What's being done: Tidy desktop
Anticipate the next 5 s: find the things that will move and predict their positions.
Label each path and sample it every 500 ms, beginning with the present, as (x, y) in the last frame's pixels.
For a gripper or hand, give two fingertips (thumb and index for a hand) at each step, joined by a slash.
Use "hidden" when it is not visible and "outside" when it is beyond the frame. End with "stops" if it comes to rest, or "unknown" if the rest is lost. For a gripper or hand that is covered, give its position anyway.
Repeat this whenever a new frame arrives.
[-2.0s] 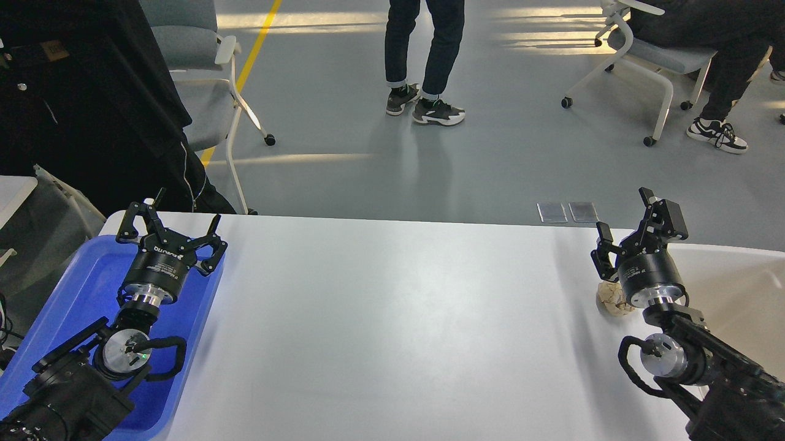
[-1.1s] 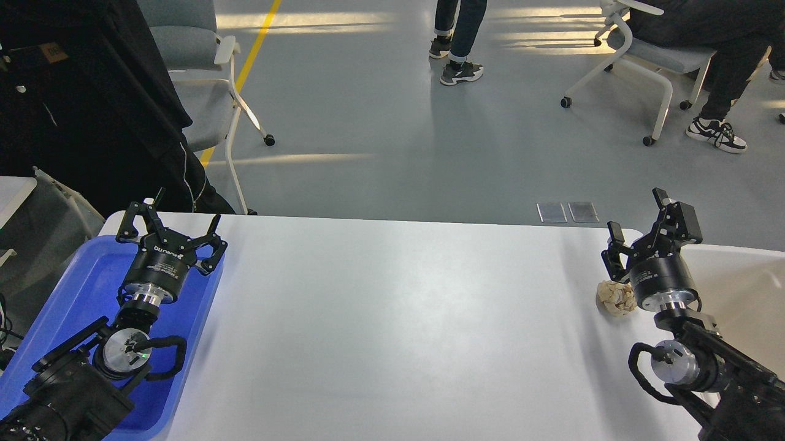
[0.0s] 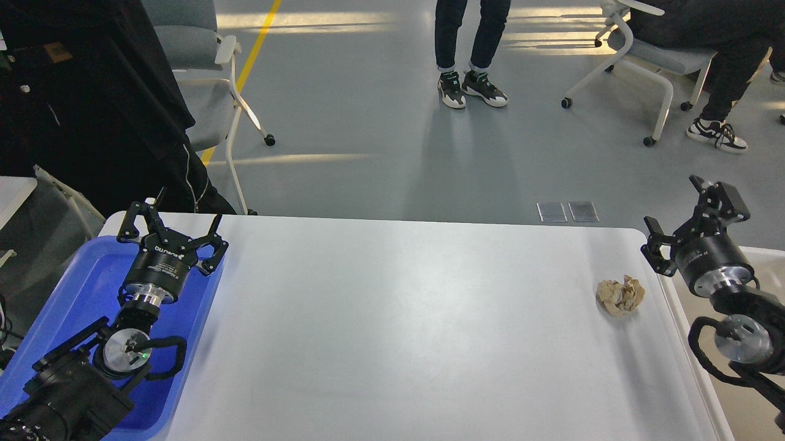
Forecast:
crumpled brown paper ball: (619, 296) (619, 296) (619, 296) (619, 296) (619, 296) (616, 295) (607, 294) (595, 282) (589, 270) (610, 257) (629, 247)
human hand on the right: outside outside outside outside outside outside outside outside (111, 54)/(107, 75) (175, 64)/(174, 86) (164, 47)/(173, 70)
robot's right gripper: (704, 176)/(661, 213) (639, 188)/(636, 233) (623, 238)/(655, 267) (607, 256)/(646, 274) (594, 267)/(635, 283) (597, 275)/(616, 282) (604, 287)/(604, 287) (597, 277)/(597, 277) (582, 247)/(582, 247) (600, 238)/(600, 238) (619, 229)/(619, 229)

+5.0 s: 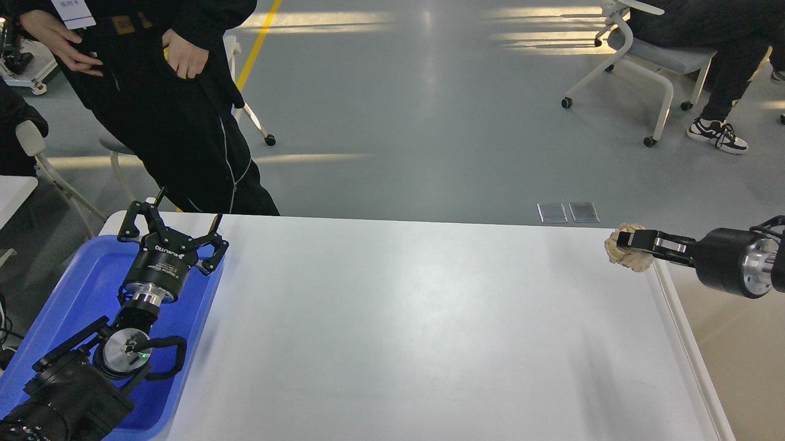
crumpled brown paper ball: (629, 247) (687, 230) (768, 229) hidden hidden hidden (783, 338) (773, 344) hidden hidden hidden
human hand on the left: (81, 39)/(102, 62) (137, 39)/(156, 60) (237, 28)/(249, 49) (313, 25)/(320, 45) (397, 25)/(403, 46) (480, 24)/(485, 44) (556, 17)/(555, 31) outside outside outside outside
human hand on the right: (164, 47)/(173, 70) (208, 51)/(228, 65) outside outside outside outside (583, 12)/(577, 23) outside outside outside outside
robot's right gripper: (619, 229)/(619, 229) (678, 206)/(678, 206) outside outside outside outside outside outside outside outside/(758, 268) (683, 209)/(638, 238)

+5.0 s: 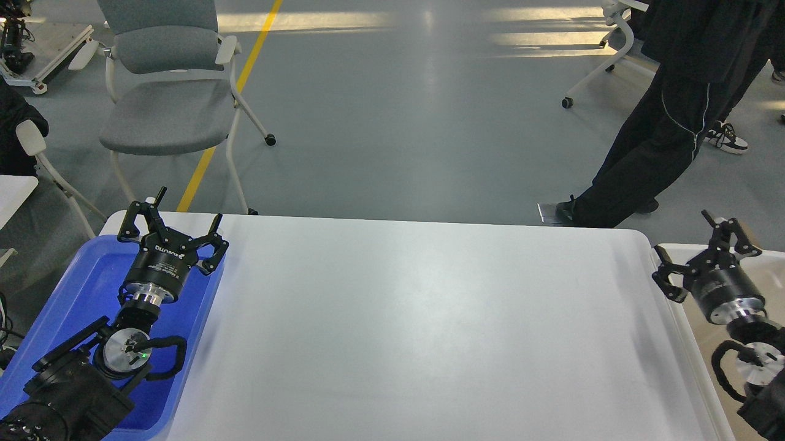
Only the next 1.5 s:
robot's right gripper: (693, 210)/(648, 240) (605, 171)/(561, 199) (614, 178)/(573, 207) (638, 207)/(599, 234)

